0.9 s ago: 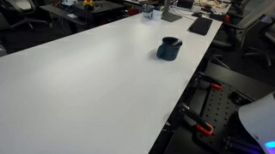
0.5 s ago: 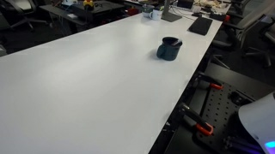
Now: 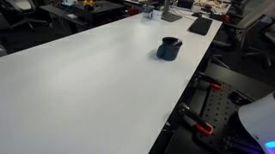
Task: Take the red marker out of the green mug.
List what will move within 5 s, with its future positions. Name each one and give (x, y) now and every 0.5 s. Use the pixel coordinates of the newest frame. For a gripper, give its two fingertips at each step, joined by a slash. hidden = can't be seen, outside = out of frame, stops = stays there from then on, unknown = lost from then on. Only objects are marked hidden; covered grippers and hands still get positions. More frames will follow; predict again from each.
red marker: (171, 47) (171, 47) (171, 47) (171, 47) (171, 47) (171, 47) (171, 47) (173, 47) (174, 47) (171, 43) (166, 32)
dark green mug: (170, 49) (170, 49) (170, 49) (170, 49) (170, 49) (170, 49) (170, 49) (171, 49) (173, 49) (170, 47) (162, 46)
gripper: outside outside (184, 2)/(178, 8) (184, 5)/(178, 11) (176, 21)/(171, 29) (175, 31)/(171, 38) (176, 36)/(174, 41) (179, 41)/(177, 45) (180, 44)/(180, 46) (177, 39)/(176, 41) (173, 28)/(172, 30)

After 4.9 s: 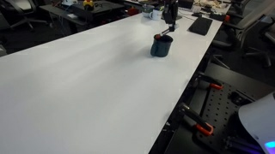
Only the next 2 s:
red marker: (167, 32) (159, 33) (155, 45) (151, 58) (148, 68)
gripper: (173, 30)/(172, 31) (166, 30)/(165, 32) (153, 50)/(151, 52) (150, 61)/(147, 62) (158, 70)/(155, 73)

